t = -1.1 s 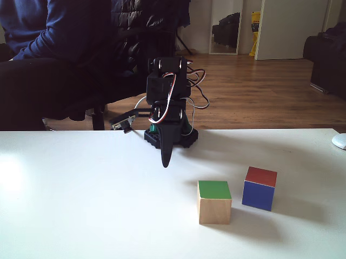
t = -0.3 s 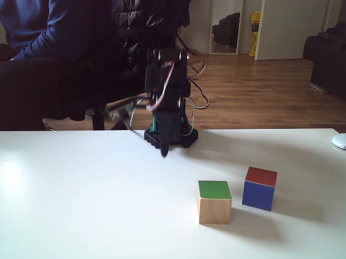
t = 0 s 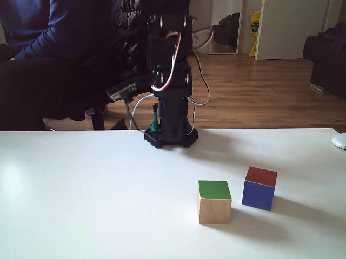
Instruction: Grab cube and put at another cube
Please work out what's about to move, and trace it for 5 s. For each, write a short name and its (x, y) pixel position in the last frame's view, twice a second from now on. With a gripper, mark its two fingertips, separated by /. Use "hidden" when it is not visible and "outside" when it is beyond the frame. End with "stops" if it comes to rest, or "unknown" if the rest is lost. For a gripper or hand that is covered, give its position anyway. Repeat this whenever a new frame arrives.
wooden cube with green top: (214, 202) (214, 202) (214, 202) (214, 202) (214, 202) (214, 195) (214, 187) (256, 137) (258, 154) (261, 161) (263, 162)
gripper: (174, 141)/(174, 142) (194, 140)/(191, 158) (209, 156)/(208, 184) (209, 181)/(207, 216) (218, 189)/(218, 224) (216, 194)/(215, 215) (217, 186)/(216, 202) (254, 135)/(262, 143) (257, 150)/(266, 162) (259, 156)/(268, 168) (263, 159)/(273, 173)

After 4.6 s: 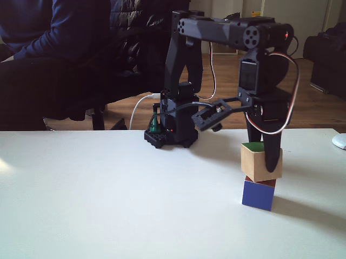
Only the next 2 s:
gripper: (260, 156)/(269, 169) (263, 159)/(275, 175) (258, 146)/(272, 171) (200, 64)/(203, 33) (163, 164)/(164, 163)

